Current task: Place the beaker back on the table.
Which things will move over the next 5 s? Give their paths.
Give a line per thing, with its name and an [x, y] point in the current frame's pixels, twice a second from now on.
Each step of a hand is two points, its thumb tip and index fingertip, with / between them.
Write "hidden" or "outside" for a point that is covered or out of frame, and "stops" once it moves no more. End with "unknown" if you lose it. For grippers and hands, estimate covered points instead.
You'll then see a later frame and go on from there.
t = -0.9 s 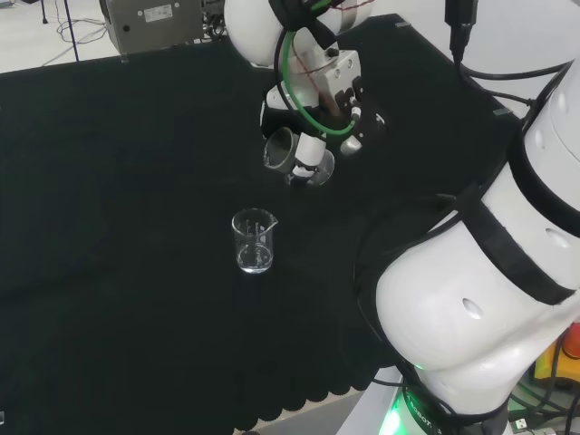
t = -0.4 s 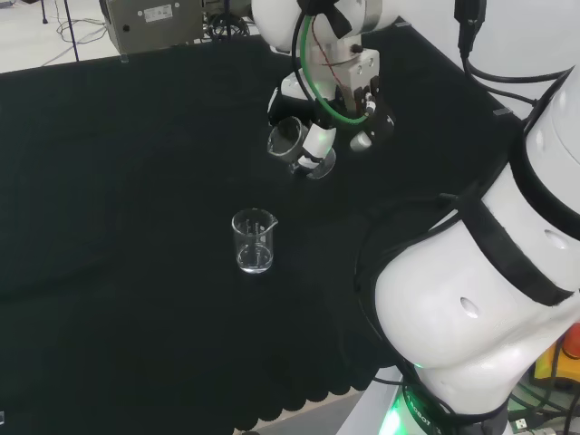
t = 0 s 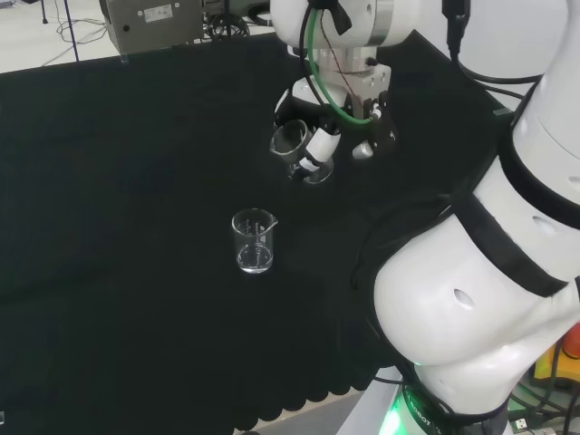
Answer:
clear glass beaker: [302, 152] [304, 150] [304, 132] [295, 141] [287, 149] [283, 155] [279, 158] [277, 160] [272, 164] [279, 162] [278, 161]
five-fingered robot hand: [296, 176]/[290, 140] [295, 169]/[292, 138] [295, 152]/[291, 121] [285, 158]/[282, 129] [277, 163]/[274, 137] [273, 168]/[271, 142] [268, 170]/[267, 146] [265, 172]/[264, 148] [260, 177]/[259, 152] [267, 176]/[266, 151] [267, 176]/[264, 152]

